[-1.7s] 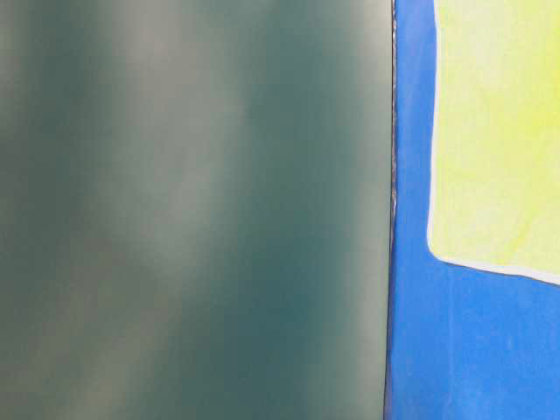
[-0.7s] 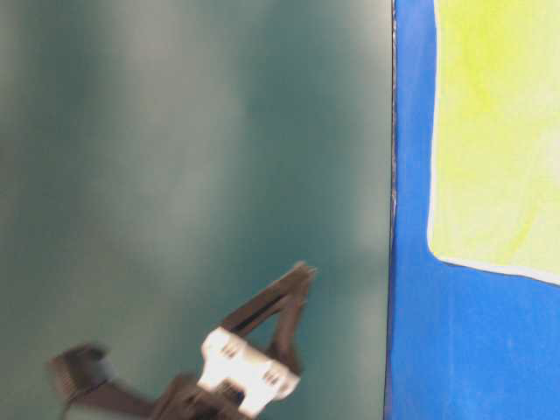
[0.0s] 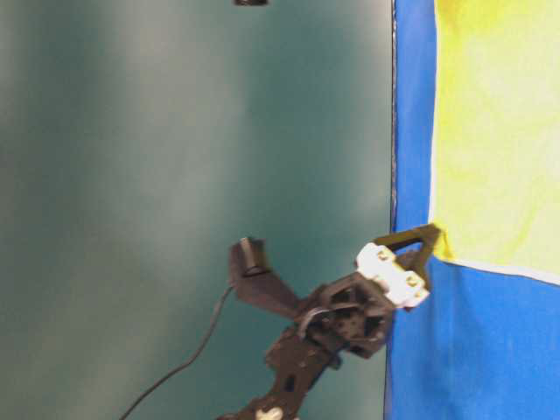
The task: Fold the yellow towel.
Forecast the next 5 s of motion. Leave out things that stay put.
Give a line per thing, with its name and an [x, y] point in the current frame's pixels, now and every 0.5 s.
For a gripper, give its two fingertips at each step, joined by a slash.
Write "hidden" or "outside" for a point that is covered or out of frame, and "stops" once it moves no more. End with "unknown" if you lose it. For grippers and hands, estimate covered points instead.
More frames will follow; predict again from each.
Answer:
yellow towel: [512, 123] [510, 123] [501, 123] [496, 125] [514, 126] [527, 127] [535, 127] [536, 129] stops
robot's left gripper: [392, 242]/[418, 212] [421, 231]/[428, 225] [405, 232]/[409, 229] [386, 231]/[390, 228] [419, 241]/[425, 240] [512, 261]/[522, 264] [537, 244]/[549, 247] [471, 217]/[536, 234] [393, 222]/[429, 220] [450, 227]/[492, 221] [497, 243]/[544, 239]

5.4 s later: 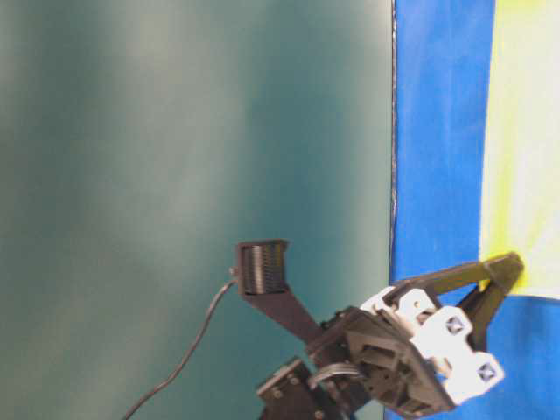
yellow towel: [529, 136] [499, 144] [421, 142] [385, 142] [377, 137] [401, 119] [426, 103] [454, 96] [480, 98] [494, 143] [503, 163]
robot's left gripper: [500, 255]/[509, 255] [434, 250]/[441, 249] [285, 264]/[287, 264] [287, 265]/[289, 266] [284, 177]/[287, 180] [293, 110]/[298, 110] [334, 33]/[341, 29] outside [500, 91]/[514, 88] [522, 168]/[536, 168] [496, 168]/outside
robot's right gripper: outside outside outside outside [260, 88]/[255, 81] [252, 165]/[248, 157] [260, 113]/[255, 105] [268, 47]/[262, 40] [323, 160]/[316, 153] [335, 207]/[328, 198] [346, 214]/[323, 190]

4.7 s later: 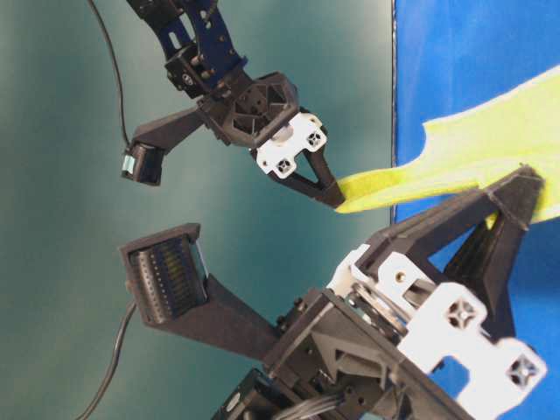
yellow towel: [499, 157] [505, 166] [505, 178] [504, 191] [503, 197] [503, 197] [503, 197] [503, 197] [503, 197] [493, 188] [482, 181]
robot's left gripper: [522, 168]/[535, 168] [464, 181]/[535, 189] [366, 313]/[404, 362] outside outside [252, 406]/outside [322, 297]/[335, 280] [394, 272]/[413, 246] [421, 264]/[429, 256] [417, 260]/[420, 256] [376, 248]/[380, 244]
robot's right gripper: [335, 207]/[328, 199] [346, 212]/[324, 190] [281, 154]/[266, 134] [221, 25]/[224, 26] outside/[252, 2] [254, 29]/[256, 25] [330, 132]/[316, 109] [424, 158]/[403, 133] [441, 136]/[433, 127] [433, 134]/[425, 124] [392, 124]/[385, 114]

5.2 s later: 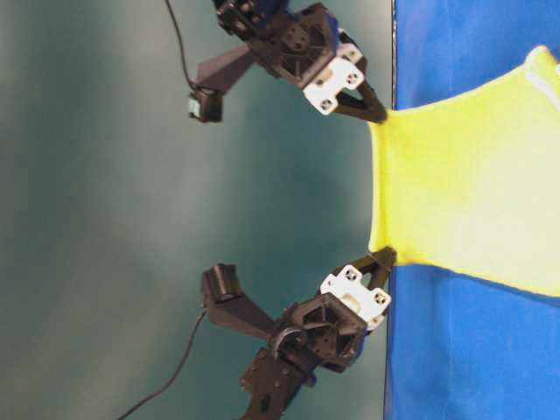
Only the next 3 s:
yellow towel: [478, 179] [468, 178] [497, 177] [512, 179] stops
robot's left gripper: [373, 247]/[376, 243] [365, 251]/[369, 248] [449, 266]/[457, 267] [519, 265]/[529, 267] [497, 255]/[530, 260] [379, 289]/[401, 304] outside
robot's right gripper: [381, 123]/[375, 113] [368, 108]/[360, 99] [433, 80]/[421, 75] [505, 83]/[491, 79] [531, 95]/[488, 89] [380, 37]/[356, 51] outside

